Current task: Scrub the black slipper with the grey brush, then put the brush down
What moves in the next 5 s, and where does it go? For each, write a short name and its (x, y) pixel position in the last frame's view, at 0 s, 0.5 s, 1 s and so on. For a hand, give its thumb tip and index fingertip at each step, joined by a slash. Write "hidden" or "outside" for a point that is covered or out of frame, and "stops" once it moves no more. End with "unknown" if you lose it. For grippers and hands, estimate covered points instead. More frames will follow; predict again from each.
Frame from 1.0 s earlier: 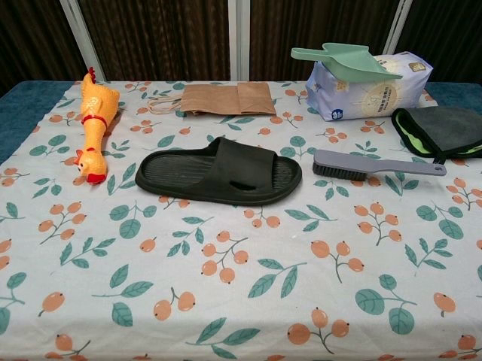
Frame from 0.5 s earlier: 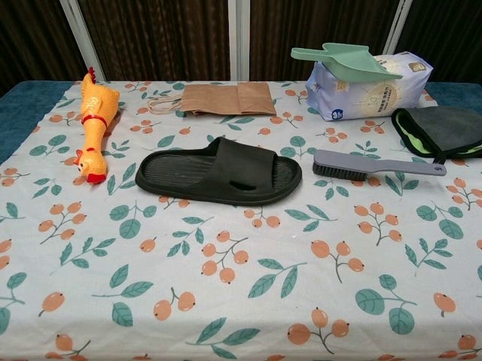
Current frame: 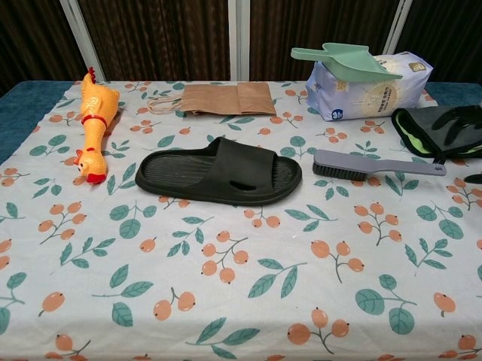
grey brush: (371, 165) (371, 165) (371, 166) (371, 166) (361, 157) (355, 115) (350, 86) (322, 99) (296, 126) (275, 142) (290, 137)
left robot hand: outside outside outside outside outside outside (154, 168)/(197, 95) (184, 191)/(220, 128) (190, 199)/(219, 146) (193, 198)/(220, 146) (196, 198)/(223, 147)
right robot hand: (464, 180)/(432, 128) (413, 186)/(394, 159) (408, 194)/(395, 166) (398, 200)/(388, 176) (379, 180)/(382, 158) (376, 133)/(379, 121) (375, 103)/(376, 92) (348, 111)/(350, 100) (323, 134)/(325, 123) (302, 149)/(302, 137) (317, 137)/(319, 125)

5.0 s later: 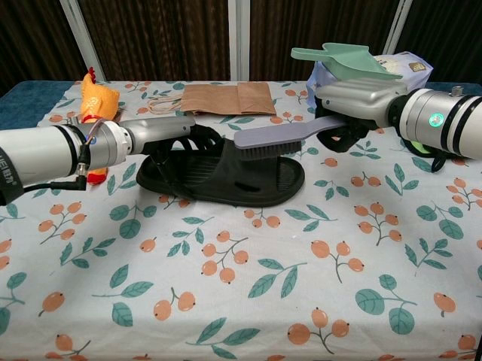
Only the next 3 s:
grey brush: (290, 136) (286, 151) (281, 138) (307, 141) (361, 133) (362, 160) (363, 165)
left robot hand: (196, 198)/(223, 147) (192, 200)/(221, 148) (196, 199)/(224, 147) (191, 200)/(220, 148) (195, 183)/(233, 118) (107, 131)/(140, 52) outside
right robot hand: (317, 136)/(319, 123) (314, 154)/(315, 141) (308, 138)/(310, 126) (331, 144)/(334, 132) (387, 135)/(392, 123) (402, 163)/(373, 110) outside

